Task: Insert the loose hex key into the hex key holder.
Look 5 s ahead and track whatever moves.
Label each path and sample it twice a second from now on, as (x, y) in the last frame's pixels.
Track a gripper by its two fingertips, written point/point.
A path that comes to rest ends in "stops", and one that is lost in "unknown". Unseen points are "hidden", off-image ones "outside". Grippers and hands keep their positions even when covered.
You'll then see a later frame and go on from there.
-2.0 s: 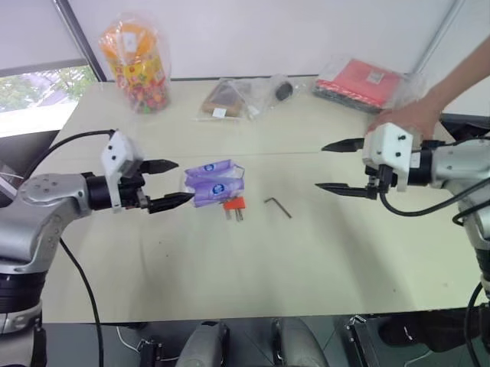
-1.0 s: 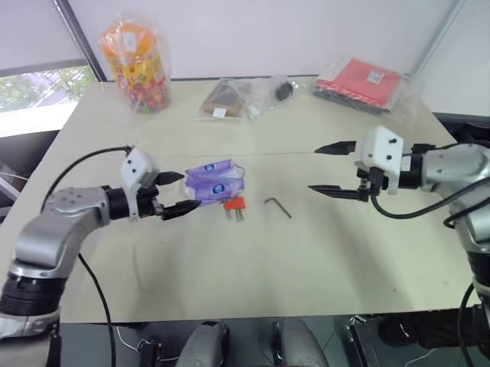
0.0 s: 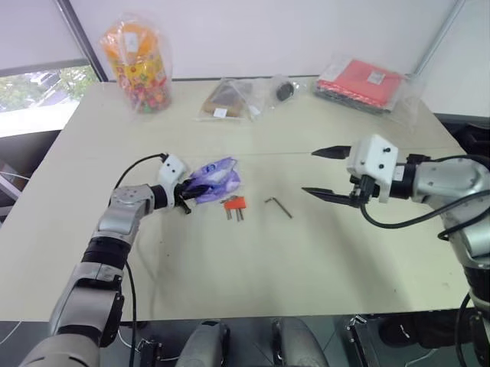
purple tissue pack: (213, 181) (184, 162) (67, 164) (39, 195) (40, 205) (28, 216) (28, 216) (28, 216) (24, 219) (28, 217) (29, 216)
orange hex key holder: (234, 205) (234, 205) (237, 203) (237, 203) (237, 203) (228, 204) (228, 204) (228, 204) (223, 204) (233, 175) (236, 144)
metal L-shaped hex key: (279, 206) (277, 205) (282, 205) (282, 205) (282, 205) (273, 204) (273, 204) hidden (269, 205) (272, 204) (273, 204)
left gripper: (205, 184)/(210, 187) (176, 170)/(180, 173) (60, 170)/(65, 173) (32, 183)/(54, 182) (37, 162)/(100, 151) (156, 158)/(183, 164) (167, 187)/(188, 203) (167, 187)/(186, 206) (161, 184)/(182, 205) (170, 171)/(192, 192) (212, 119)/(231, 142)
right gripper: (311, 154)/(301, 188) (305, 153)/(296, 187) (293, 156)/(285, 191) (288, 156)/(280, 189) (286, 156)/(276, 187) (260, 169)/(255, 195) (243, 183)/(244, 210) (234, 186)/(236, 212) (228, 194)/(230, 209) (239, 167)/(239, 179) (243, 134)/(242, 150)

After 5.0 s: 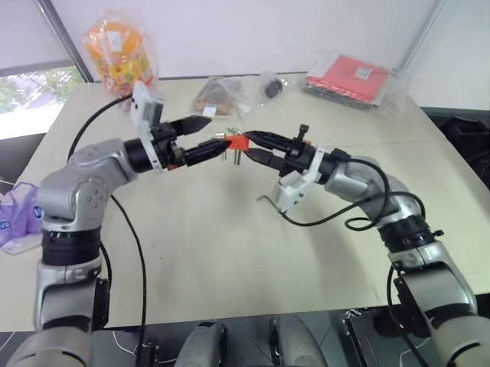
orange hex key holder: (236, 144) (230, 138) (234, 141) (232, 140) (228, 145) (226, 146) (226, 146) (229, 148) (235, 131) stops
metal L-shaped hex key: (273, 204) (273, 204) (273, 204) (273, 204) (273, 204) (274, 204) (276, 203) (297, 73) (266, 63) (249, 83) (244, 86)
left gripper: (212, 119)/(231, 142) (228, 120)/(246, 140) (240, 135)/(247, 139) (237, 135)/(244, 140) (232, 140)/(239, 146) (230, 141)/(237, 147) (230, 141)/(237, 147) (233, 143)/(240, 148) (240, 126)/(247, 131) stops
right gripper: (243, 134)/(242, 150) (240, 127)/(242, 145) (243, 128)/(244, 146) (254, 126)/(247, 164) (288, 174)/(270, 200) (277, 189)/(263, 208) (270, 196)/(267, 199) (299, 54)/(295, 57) (270, 41)/(265, 45) (251, 63)/(247, 67) (245, 67)/(240, 71)

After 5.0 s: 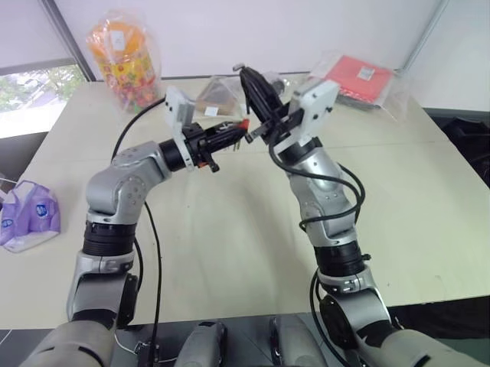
purple tissue pack: (30, 216) (30, 216) (30, 216) (30, 216) (30, 216) (30, 216) (30, 216) (33, 214) (36, 213) stops
orange hex key holder: (236, 129) (237, 128) (238, 127) (240, 126) (239, 124) (238, 123) (238, 122) (262, 143) (287, 164) (301, 186) (281, 185)
metal L-shaped hex key: (244, 86) (246, 91) (246, 93) (246, 90) (246, 90) (247, 91) (248, 96) (271, 127) (295, 157) (307, 187) (287, 185)
left gripper: (240, 125)/(247, 130) (242, 124)/(249, 129) (243, 123)/(250, 128) (245, 121)/(252, 127) (243, 119)/(250, 124) (243, 117)/(250, 122) (243, 115)/(250, 121) (268, 136)/(274, 140) (292, 156)/(297, 158) (305, 179)/(309, 180) (285, 179)/(290, 180)
right gripper: (245, 67)/(240, 71) (246, 71)/(241, 75) (246, 72)/(242, 77) (246, 70)/(241, 75) (247, 70)/(243, 74) (250, 70)/(245, 75) (253, 74)/(247, 79) (291, 100)/(277, 111) (330, 127)/(306, 143) (362, 149)/(331, 171) (353, 148)/(322, 170)

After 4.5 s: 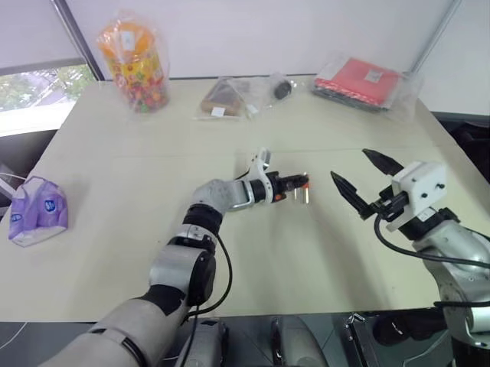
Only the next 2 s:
orange hex key holder: (301, 186) (281, 185) (261, 184) stops
metal L-shaped hex key: (307, 187) (287, 185) (267, 183) stops
left gripper: (305, 179)/(309, 180) (285, 179)/(290, 180) (266, 180)/(270, 180) (259, 183)/(279, 174) (225, 175)/(246, 180)
right gripper: (362, 149)/(331, 171) (353, 148)/(322, 170) (343, 146)/(314, 168) stops

